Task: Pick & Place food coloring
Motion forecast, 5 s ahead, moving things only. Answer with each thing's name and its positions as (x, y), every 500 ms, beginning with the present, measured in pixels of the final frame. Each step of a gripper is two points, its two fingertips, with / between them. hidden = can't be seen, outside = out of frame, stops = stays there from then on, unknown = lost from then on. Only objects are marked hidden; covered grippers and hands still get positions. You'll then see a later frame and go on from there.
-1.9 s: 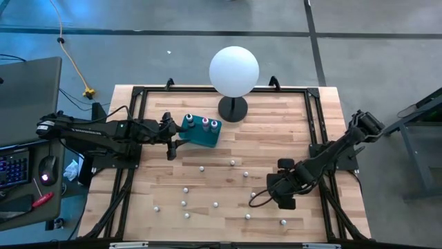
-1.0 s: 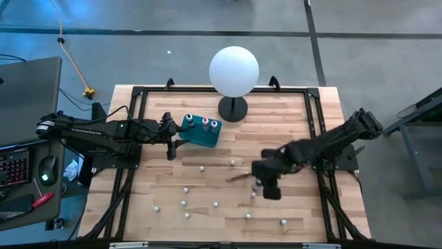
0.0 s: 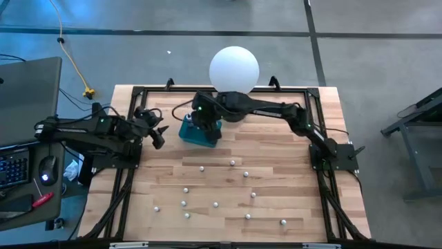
robot's left gripper: (164, 119)/(168, 126) (164, 120)/(169, 127) (165, 122)/(170, 129) (162, 127)/(168, 132) (165, 129)/(170, 134) (165, 131)/(171, 136) (165, 129)/(171, 135) (171, 135)/(176, 141) (177, 138)/(180, 145) (183, 152)/(184, 160) (196, 159)/(197, 167)
robot's right gripper: (201, 124)/(200, 119) (204, 120)/(203, 115) (203, 124)/(202, 119) (202, 120)/(201, 115) (204, 124)/(203, 119) (204, 123)/(202, 117) (201, 123)/(199, 116) (227, 139)/(227, 134) (237, 173)/(236, 168) (243, 173)/(242, 169) (247, 162)/(247, 157)

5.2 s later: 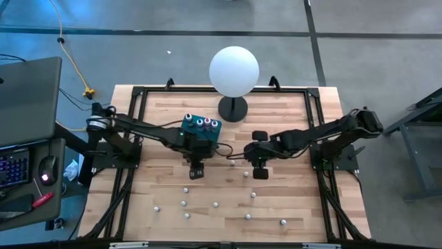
robot's left gripper: (201, 161)/(202, 169) (202, 164)/(203, 171) (202, 166)/(202, 170) (205, 149)/(205, 153) (211, 131)/(212, 134) (212, 134)/(213, 137) (212, 133)/(213, 138) (201, 132)/(202, 137) (181, 116)/(184, 122) (171, 122)/(174, 128) (168, 125)/(170, 131)
robot's right gripper: (248, 161)/(248, 156) (251, 161)/(251, 156) (251, 161)/(251, 156) (251, 161)/(251, 156) (252, 165)/(253, 161) (252, 166)/(252, 161) (252, 166)/(252, 161) (248, 167)/(248, 162) (235, 169)/(234, 164) (231, 164)/(230, 160) (230, 166)/(230, 163)

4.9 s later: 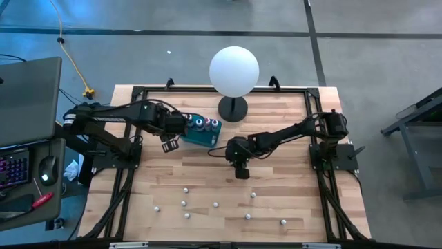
small white-capped bottle: hidden (207, 142) hidden hidden (212, 132) (212, 132) (212, 132) (212, 132) (212, 132) hidden hidden
small white-capped bottle: hidden (246, 174) (246, 174) (246, 174) (246, 174) hidden hidden hidden (227, 169) hidden hidden
robot's right gripper: (231, 166)/(231, 162) (203, 143)/(203, 140) (210, 136)/(211, 134) (210, 139)/(211, 133) (238, 154)/(238, 148) (246, 179)/(247, 172) (246, 177)/(247, 171) (239, 169)/(239, 168) (230, 168)/(230, 162) (225, 171)/(224, 164) (207, 144)/(207, 141)

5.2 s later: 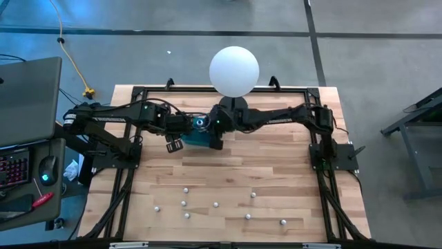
small white-capped bottle: (186, 190) (186, 190) (186, 190) (186, 190) (186, 190) (186, 190) (196, 173) (202, 155) (202, 145) (202, 136) hidden
robot's left gripper: (175, 125)/(177, 132) (175, 125)/(177, 131) (162, 122)/(164, 128) (183, 172)/(182, 177) (187, 190)/(185, 195) (187, 187)/(186, 192) (198, 177)/(197, 180) (207, 140)/(207, 143) (202, 134)/(203, 140) (205, 132)/(206, 138) (204, 136)/(206, 142)
robot's right gripper: (206, 132)/(206, 128) (210, 136)/(210, 131) (225, 136)/(225, 129) (230, 162)/(230, 158) (226, 166)/(226, 161) (226, 166)/(226, 161) (225, 166)/(225, 161) (225, 167)/(225, 163) (225, 167)/(225, 163) (219, 195)/(216, 188) (212, 211)/(209, 203)

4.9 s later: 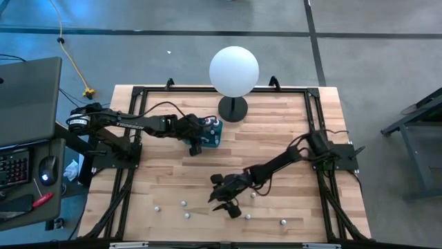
small white-capped bottle: (215, 205) (212, 201) (205, 146) (207, 135) hidden hidden hidden hidden hidden hidden hidden
small white-capped bottle: (253, 195) (253, 195) (253, 195) (253, 195) (253, 195) (253, 195) (253, 195) (253, 195) (231, 167) (208, 139) (200, 130)
robot's left gripper: (205, 134)/(206, 141) (205, 137)/(206, 143) (196, 122)/(197, 128) (190, 121)/(192, 127) stops
robot's right gripper: (213, 211)/(209, 203) (209, 205)/(207, 201) (197, 152)/(198, 149) (202, 136)/(203, 132) (215, 146)/(215, 139) (255, 201)/(252, 194) (255, 195)/(252, 189) (252, 198)/(249, 192) (238, 193)/(238, 191) (200, 132)/(201, 130) (200, 130)/(200, 128)

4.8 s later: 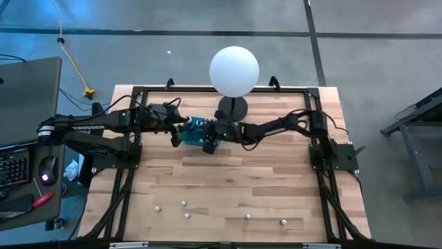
small white-capped bottle: (184, 203) (184, 203) (184, 203) (184, 203) (184, 203) (184, 203) (184, 202) (191, 180) hidden (194, 133) hidden
robot's left gripper: (188, 120)/(190, 126) (187, 121)/(189, 127) (182, 161)/(178, 167) (186, 188)/(182, 195) (185, 201)/(181, 207) (186, 201)/(182, 207) (186, 204)/(184, 206) (194, 185)/(193, 188) (195, 138)/(195, 141) (194, 132)/(194, 134) (194, 128)/(194, 134)
robot's right gripper: (199, 131)/(200, 129) (200, 131)/(201, 128) (198, 135)/(199, 129) (201, 137)/(202, 131) (200, 143)/(201, 137) (199, 146)/(201, 140) (199, 146)/(201, 140) (206, 140)/(208, 133) (228, 138)/(230, 132) (229, 158)/(230, 151) (240, 188)/(238, 181)

